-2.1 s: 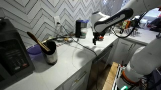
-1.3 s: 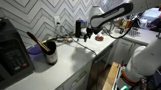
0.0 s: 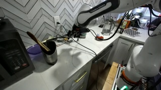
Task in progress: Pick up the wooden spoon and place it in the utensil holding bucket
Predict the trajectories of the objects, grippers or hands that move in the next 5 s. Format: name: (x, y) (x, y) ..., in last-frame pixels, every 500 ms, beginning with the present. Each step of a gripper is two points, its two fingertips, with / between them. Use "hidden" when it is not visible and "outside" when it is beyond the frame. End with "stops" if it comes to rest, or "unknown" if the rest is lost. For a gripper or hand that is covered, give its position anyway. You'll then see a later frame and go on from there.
wooden spoon: (49, 42) (49, 42) (49, 42) (49, 42) (49, 42) (49, 42) (52, 45) (56, 44) (59, 41) (62, 39) (64, 39)
black-handled scoop: (58, 38) (58, 38) (58, 38) hidden hidden hidden hidden hidden hidden (60, 39) (61, 40)
gripper: (74, 38)/(69, 39) (64, 39)/(58, 40) (62, 39)/(55, 40) (59, 41)/(53, 43) (57, 44)/(51, 47) (56, 44)/(51, 47) (57, 44)/(54, 46) (55, 46)/(54, 46) (53, 43)/(52, 44) (64, 40)/(62, 40) (66, 40)/(65, 40)

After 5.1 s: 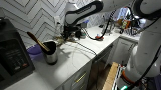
wooden spoon: (65, 40) (62, 39) (59, 38) (56, 33) (54, 26) (50, 19) (48, 13) (46, 11) stops
black-handled scoop: (61, 40) (62, 41) (64, 41) (67, 41) stops
gripper: (66, 40)/(65, 40) (66, 40)/(65, 40) (57, 38)/(55, 38) (58, 36)/(57, 36) (59, 30)/(57, 30) (51, 21)/(50, 20) (42, 6)/(40, 5) (43, 9)/(42, 8) (43, 7)/(42, 6) (45, 10)/(44, 9) (45, 11)/(45, 11)

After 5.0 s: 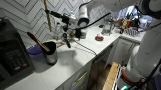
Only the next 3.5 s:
wooden spoon: (47, 11) (46, 15) (45, 20) (44, 25) (45, 31) (45, 37) (44, 39) (44, 40)
gripper: (45, 11)/(45, 11) (45, 19)/(45, 19) (44, 23)/(44, 23) (43, 29)/(43, 29) (44, 35)/(44, 35) (45, 39)/(45, 39) (46, 38)/(46, 38) (46, 25)/(47, 26)

